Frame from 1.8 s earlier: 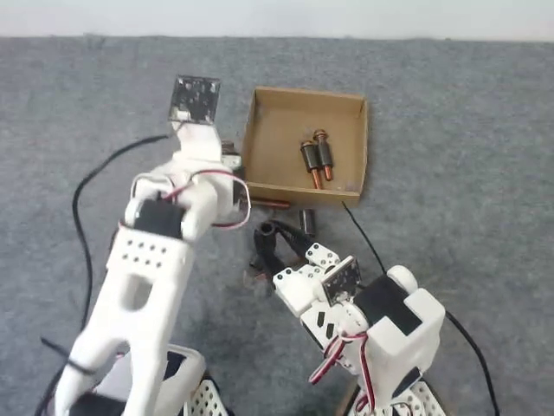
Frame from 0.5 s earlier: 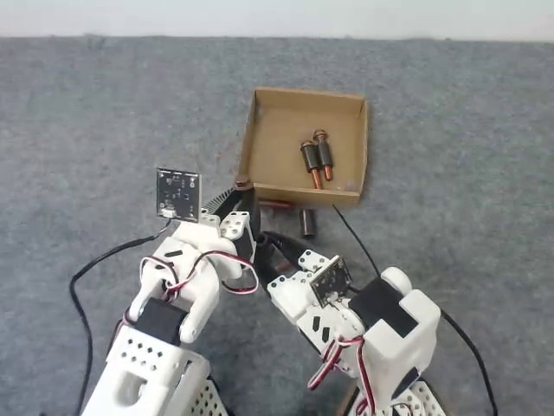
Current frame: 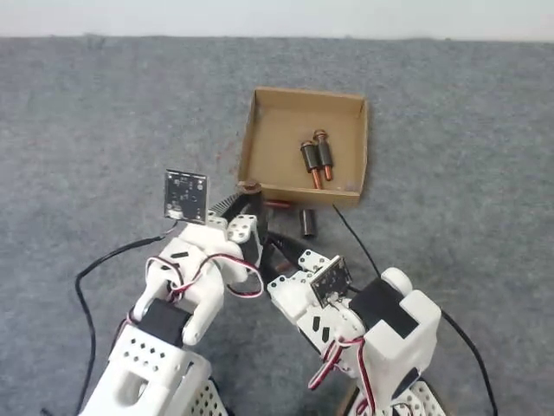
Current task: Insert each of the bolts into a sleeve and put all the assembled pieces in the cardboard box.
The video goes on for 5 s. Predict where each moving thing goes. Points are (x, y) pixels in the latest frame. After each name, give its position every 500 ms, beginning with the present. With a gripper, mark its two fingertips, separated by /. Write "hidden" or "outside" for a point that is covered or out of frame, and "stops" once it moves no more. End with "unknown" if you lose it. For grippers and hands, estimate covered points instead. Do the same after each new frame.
copper bolt: (250, 199) (254, 203) (253, 206) (253, 213) (254, 224) (263, 236) (273, 240) (277, 238) (276, 244) (274, 247) (271, 252)
dark metal sleeve: (261, 242) (261, 242) (261, 242) (262, 241) (264, 239) (268, 239) (273, 239) (277, 239) (275, 245) (273, 248) (270, 252)
left gripper: (243, 192)/(257, 193) (247, 195)/(261, 197) (246, 197)/(261, 199) (246, 204)/(261, 206) (247, 217)/(262, 219) (255, 230)/(270, 234) (263, 234)/(283, 243) (258, 231)/(290, 245) (255, 230)/(290, 242) (206, 210)/(244, 206) (188, 204)/(226, 195)
right gripper: (255, 244)/(267, 233) (255, 244)/(267, 233) (255, 244)/(267, 234) (256, 243)/(268, 233) (257, 240)/(270, 231) (260, 240)/(274, 230) (264, 240)/(280, 230) (266, 239)/(284, 229) (264, 245)/(282, 235) (262, 248)/(280, 237) (260, 252)/(276, 240)

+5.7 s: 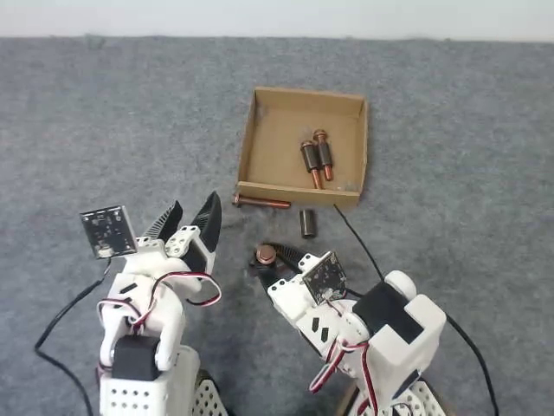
copper bolt: (266, 258) (270, 262) (271, 264) (267, 259) (268, 242) (269, 240) (274, 269) (275, 276) stops
dark metal sleeve: (266, 258) (269, 262) (270, 264) (267, 259) (266, 242) hidden hidden hidden hidden hidden hidden
left gripper: (178, 201)/(216, 192) (181, 200)/(217, 192) (182, 202)/(218, 193) (184, 204)/(221, 197) (184, 203)/(221, 196) (184, 203)/(221, 196) (168, 203)/(205, 194) (165, 210)/(201, 200) (163, 212)/(198, 201) stops
right gripper: (256, 258)/(271, 245) (258, 258)/(273, 244) (259, 263)/(275, 248) (257, 263)/(274, 250) (255, 242)/(271, 230) (255, 238)/(271, 228) (270, 272)/(285, 260) (276, 284)/(290, 271) (275, 284)/(287, 272) stops

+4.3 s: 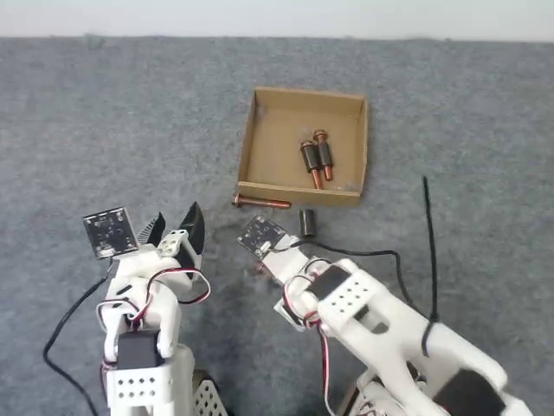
copper bolt: (275, 278) (275, 278) (274, 279) (272, 270) (266, 258) (276, 232) (298, 180) (294, 142) (285, 123) (284, 131) (290, 149)
dark metal sleeve: hidden hidden hidden (272, 265) (270, 261) (278, 234) (299, 182) (294, 143) (285, 123) hidden hidden
left gripper: (161, 212)/(196, 201) (161, 212)/(196, 201) (160, 211)/(195, 201) (159, 211)/(195, 201) (159, 211)/(195, 201) (159, 211)/(195, 201) (159, 211)/(195, 201) (159, 211)/(195, 201) (154, 211)/(189, 199) (149, 211)/(184, 198) (148, 211)/(183, 198)
right gripper: (274, 283)/(286, 271) (272, 283)/(284, 271) (271, 283)/(283, 271) (269, 276)/(281, 263) (266, 266)/(279, 254) (271, 236)/(286, 227) (290, 183)/(308, 176) (285, 143)/(304, 136) (276, 124)/(293, 117) (275, 132)/(292, 125) (280, 147)/(299, 139)

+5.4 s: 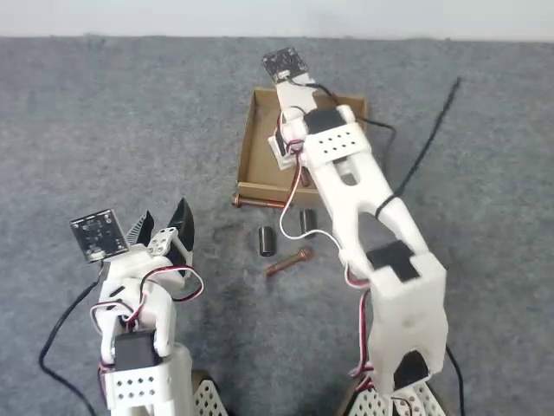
left gripper: (148, 211)/(183, 198) (148, 211)/(183, 198) (148, 211)/(183, 198) (148, 211)/(183, 198) (148, 211)/(183, 198) (148, 211)/(183, 198) (158, 216)/(195, 209) (157, 216)/(198, 214) (190, 224)/(226, 228) (268, 253)/(290, 272) (280, 250)/(297, 273)
right gripper: (285, 156)/(306, 148) (291, 197)/(316, 189) (292, 227)/(319, 218) (296, 227)/(319, 220) (301, 228)/(319, 223) (319, 240)/(337, 235) (378, 253)/(396, 252) (411, 261)/(429, 264) (419, 265)/(437, 269) (424, 272)/(442, 276) (424, 272)/(442, 276)

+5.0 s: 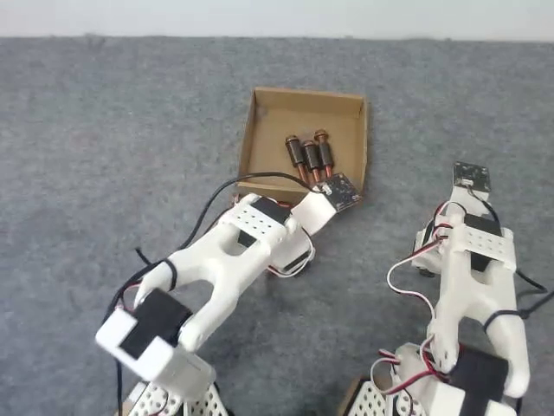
copper bolt: hidden hidden (282, 263) (239, 233) (184, 229) (153, 243) (153, 243) (153, 243) (153, 243) (153, 243) (167, 198)
dark metal sleeve: hidden hidden hidden hidden hidden hidden (321, 153) (305, 143) (306, 172) (311, 205) (304, 216)
left gripper: (280, 250)/(297, 273) (287, 259)/(296, 271) (281, 255)/(290, 263) (236, 225)/(249, 229) (177, 222)/(191, 222) (145, 237)/(159, 234) (145, 237)/(159, 234) (145, 237)/(159, 234) (145, 237)/(159, 234) (145, 237)/(159, 234) (159, 192)/(172, 189)
right gripper: (424, 272)/(442, 276) (424, 272)/(442, 276) (422, 274)/(440, 278) (422, 274)/(440, 278) (403, 258)/(421, 259) (360, 213)/(378, 209) (312, 155)/(330, 149) (295, 146)/(315, 140) (296, 172)/(316, 167) (302, 206)/(320, 199) (294, 217)/(313, 209)

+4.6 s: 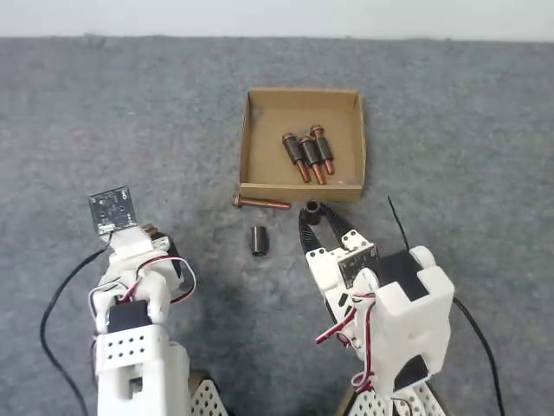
copper bolt: (153, 243) (178, 192) (233, 159) (272, 171) (287, 176) (292, 178) (292, 178) (294, 176) (297, 176) (301, 177) (301, 186)
left gripper: (145, 237)/(159, 234) (170, 184)/(183, 182) (224, 149)/(240, 150) (263, 159)/(280, 163) (279, 165)/(295, 170) (284, 167)/(299, 172) (284, 167)/(299, 172) (287, 165)/(302, 170) (289, 165)/(305, 170) (293, 167)/(308, 172) (293, 176)/(308, 182)

